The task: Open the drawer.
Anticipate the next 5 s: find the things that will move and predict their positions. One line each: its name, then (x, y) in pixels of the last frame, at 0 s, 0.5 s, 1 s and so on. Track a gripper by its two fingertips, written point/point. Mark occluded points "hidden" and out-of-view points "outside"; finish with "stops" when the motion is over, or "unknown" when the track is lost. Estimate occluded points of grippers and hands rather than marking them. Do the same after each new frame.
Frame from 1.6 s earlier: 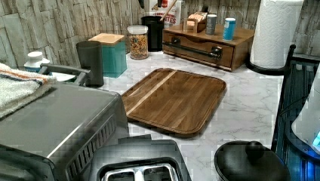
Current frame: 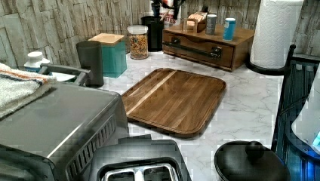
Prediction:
black robot gripper: (157, 17)/(175, 18) (170, 30)/(187, 26) (171, 33)/(187, 29) (172, 38)/(187, 32) (176, 44)/(190, 36) (178, 48)/(193, 41) (178, 53)/(191, 46) (178, 56)/(190, 50) (179, 61)/(192, 54) (179, 65)/(192, 59) (171, 68)/(185, 62)

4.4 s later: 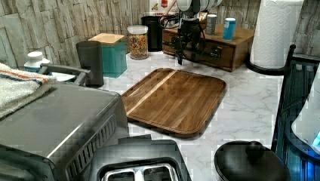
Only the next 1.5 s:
wooden drawer with black handle: (198, 50) (195, 51) (187, 55) (180, 59)
black robot gripper: (180, 65)/(193, 58) (173, 67)/(187, 61) (160, 73)/(176, 66) (149, 82)/(166, 74)

